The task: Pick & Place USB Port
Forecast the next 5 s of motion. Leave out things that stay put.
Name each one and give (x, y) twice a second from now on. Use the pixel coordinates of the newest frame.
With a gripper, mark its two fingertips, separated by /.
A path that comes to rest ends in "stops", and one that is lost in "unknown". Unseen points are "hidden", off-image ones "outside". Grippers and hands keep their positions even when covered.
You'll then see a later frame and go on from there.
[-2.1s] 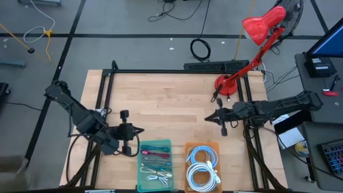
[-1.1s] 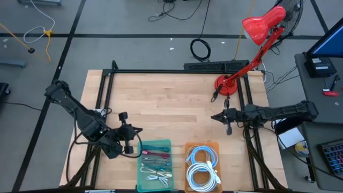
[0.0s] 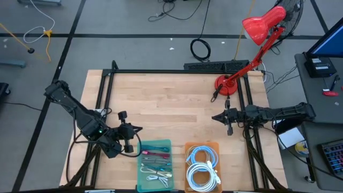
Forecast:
robot's left gripper: (143, 128)/(143, 128) (143, 128)/(143, 128) (143, 128)/(143, 128) (143, 128)/(143, 128) (143, 128)/(143, 128) (142, 126)/(142, 126) (130, 117)/(130, 117) (133, 125)/(133, 125) (136, 119)/(136, 119) (138, 115)/(138, 115) (138, 111)/(138, 112)

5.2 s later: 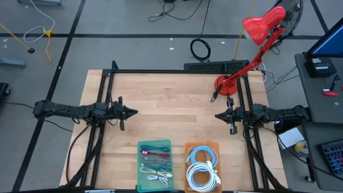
robot's left gripper: (138, 111)/(138, 112) (138, 111)/(138, 112) (138, 111)/(138, 112) (131, 104)/(131, 105) (130, 103)/(130, 104) (130, 103)/(130, 104) (134, 108)/(134, 109) stops

